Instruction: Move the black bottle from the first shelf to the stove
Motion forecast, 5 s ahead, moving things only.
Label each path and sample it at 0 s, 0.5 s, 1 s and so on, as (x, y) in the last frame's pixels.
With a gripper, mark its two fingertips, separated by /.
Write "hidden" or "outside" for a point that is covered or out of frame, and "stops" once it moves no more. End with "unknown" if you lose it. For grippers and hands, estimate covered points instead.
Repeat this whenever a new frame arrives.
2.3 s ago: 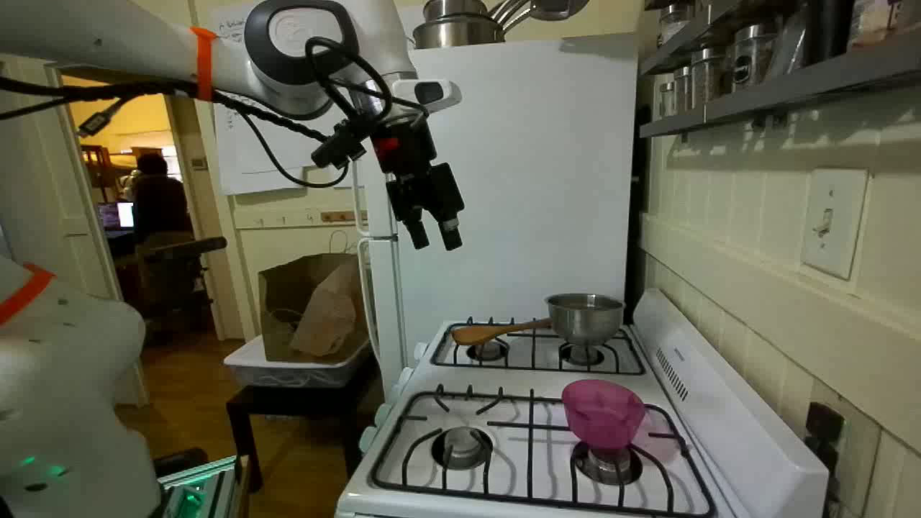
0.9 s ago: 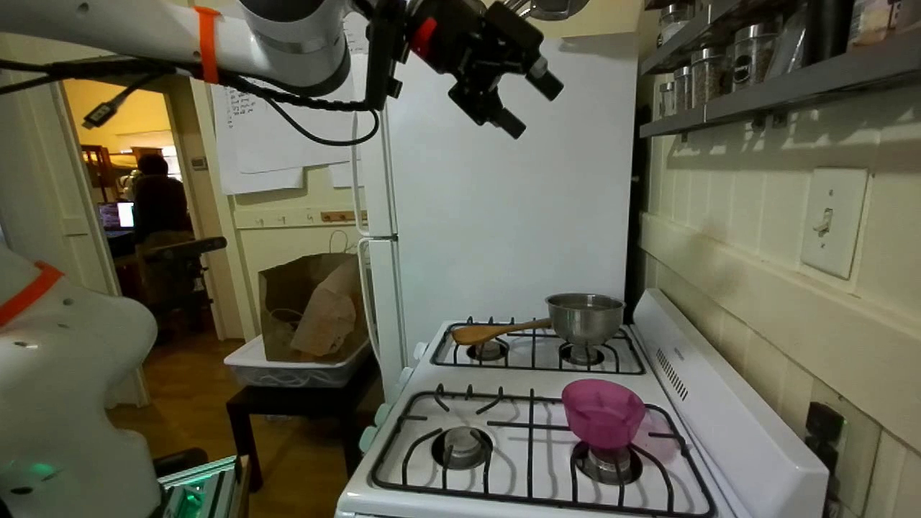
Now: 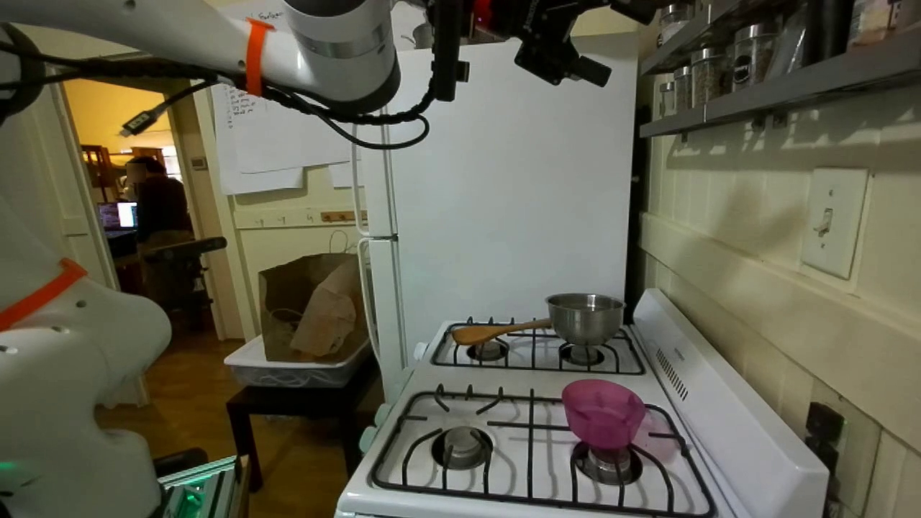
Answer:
gripper: (655, 14)/(611, 77) outside/(673, 27) outside/(722, 4) outside/(747, 27) outside/(748, 27) outside/(772, 19) outside/(810, 19) (835, 19)/(788, 37) (843, 12)/(794, 31) outside/(815, 8) (852, 0)/(808, 18)

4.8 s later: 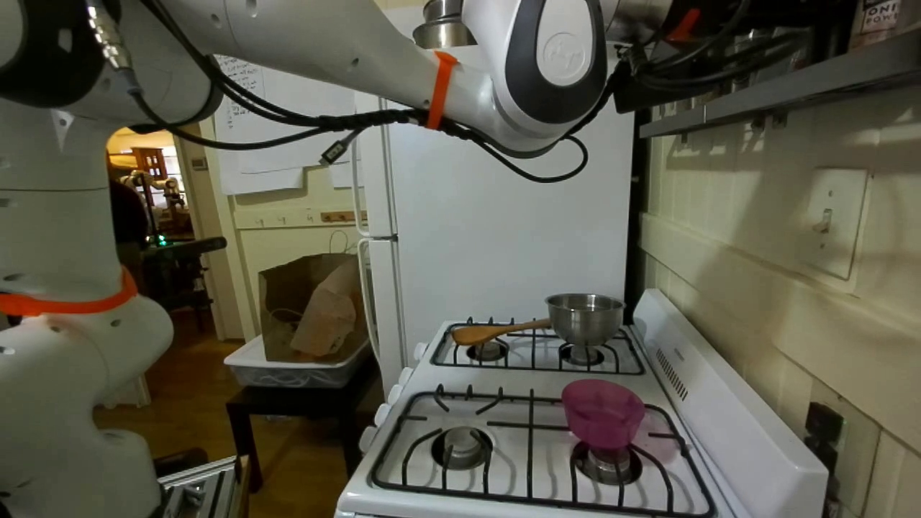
gripper: outside/(811, 16) (853, 0)/(814, 16) (855, 1)/(817, 16) (819, 2)/(804, 8) (811, 6)/(810, 7) outside/(786, 12) outside/(756, 28) outside/(778, 22) (828, 14)/(791, 30) (853, 11)/(783, 40) (841, 22)/(788, 43)

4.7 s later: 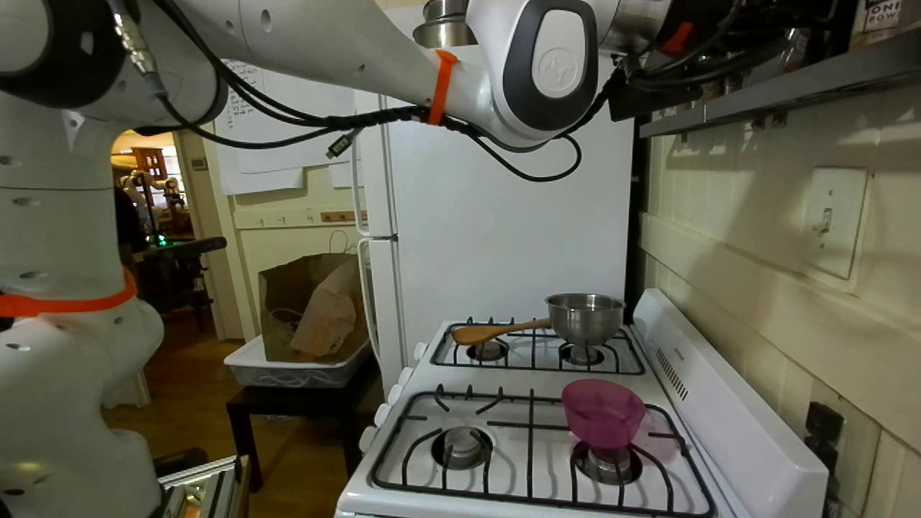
black bottle: (830, 24) (830, 24) (830, 24) (830, 24) (830, 24) (830, 24) (825, 24) (816, 23) (807, 23) (800, 23) (793, 25)
gripper: (846, 17)/(785, 42) (849, 20)/(796, 41) (865, 19)/(822, 36) (864, 20)/(823, 35) outside/(821, 17) (856, 0)/(816, 18) (854, 7)/(814, 25) outside/(808, 20) (829, 0)/(792, 22) (822, 5)/(785, 30) outside/(778, 28)

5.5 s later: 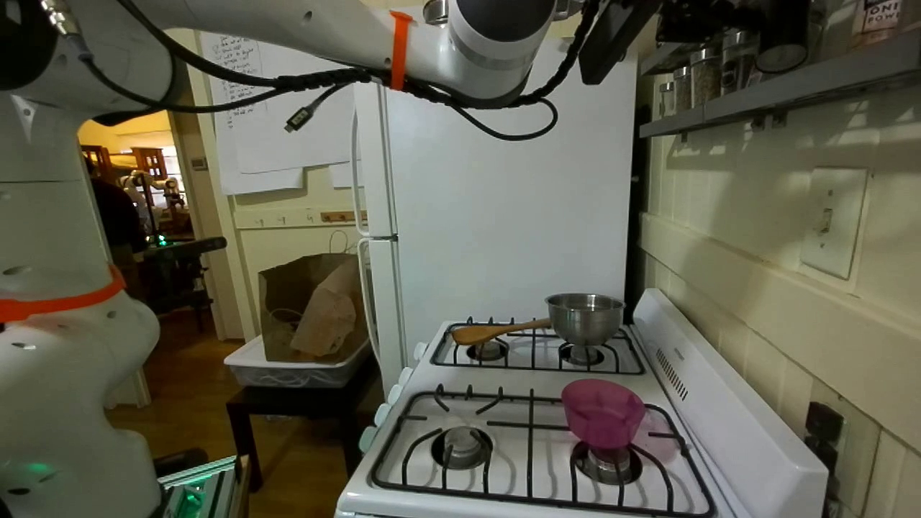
black bottle: (786, 27) (752, 35) (695, 37) (617, 32) (582, 68) (563, 156) (551, 220) (557, 241) (561, 248) (544, 238) (547, 266)
gripper: outside/(771, 23) (781, 3)/(745, 35) (722, 25)/(690, 46) (627, 17)/(602, 23) (612, 24)/(589, 26) (572, 163)/(554, 158) (567, 229)/(548, 225) (571, 232)/(552, 228) (569, 235)/(552, 237) (554, 233)/(541, 233) (559, 282)/(546, 278)

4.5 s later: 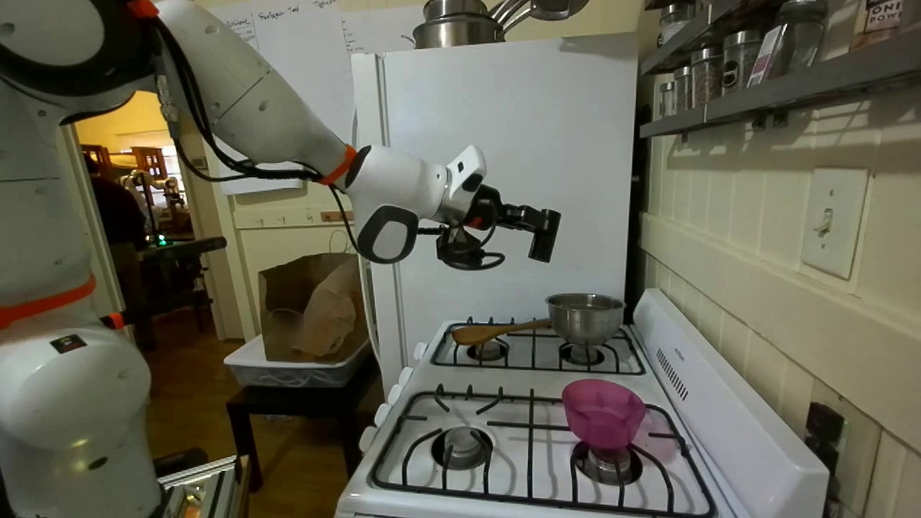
black bottle: (544, 236) (547, 264) (549, 293) (547, 316) (558, 328) (555, 341) (554, 361) stops
gripper: (553, 229)/(540, 229) (559, 283)/(546, 278) (559, 286)/(547, 281) (551, 319)/(540, 313) (566, 317)/(554, 312) (563, 336)/(551, 328) (562, 357)/(550, 348) (569, 348)/(557, 341) (569, 352)/(556, 345) (567, 352)/(554, 344) (568, 355)/(547, 342)

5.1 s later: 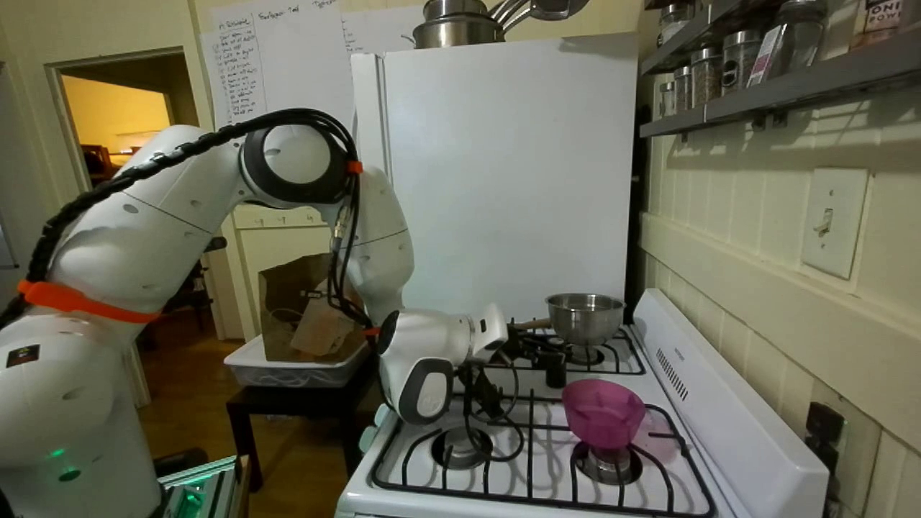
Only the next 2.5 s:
gripper: (568, 355)/(547, 342) (557, 362)/(532, 343) (522, 358)/(502, 334) (499, 340)/(480, 317) (499, 347)/(482, 323) (497, 209)/(482, 205)

